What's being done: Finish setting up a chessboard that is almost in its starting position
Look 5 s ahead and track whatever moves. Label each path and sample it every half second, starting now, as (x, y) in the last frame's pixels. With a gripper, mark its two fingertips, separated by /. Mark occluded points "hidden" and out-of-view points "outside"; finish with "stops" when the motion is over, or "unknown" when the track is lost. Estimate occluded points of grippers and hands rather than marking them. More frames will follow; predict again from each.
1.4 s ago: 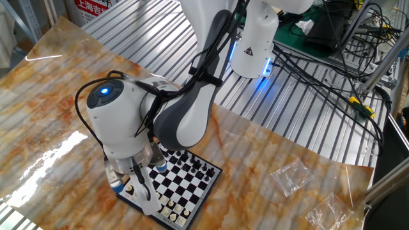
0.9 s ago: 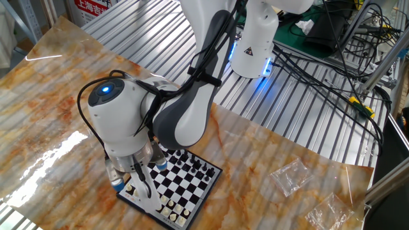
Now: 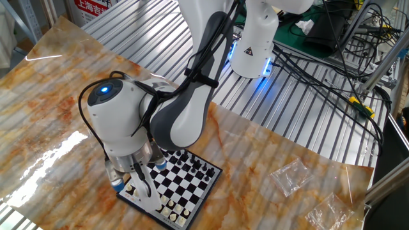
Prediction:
gripper: (151, 202)/(151, 202) (152, 203)/(152, 203) (152, 202)/(152, 202) (151, 202)/(151, 202) (151, 202)/(151, 202) (151, 202)/(151, 202) (149, 197)/(154, 207) (151, 186)/(159, 211) (151, 179)/(160, 207) (147, 171)/(158, 200) (144, 166)/(157, 194)

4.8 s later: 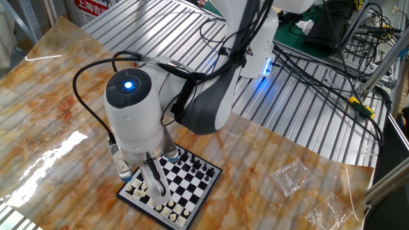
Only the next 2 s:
gripper: (146, 169)/(157, 197) (142, 164)/(156, 192) (141, 162)/(154, 189) (139, 160)/(154, 186) (138, 159)/(154, 185)

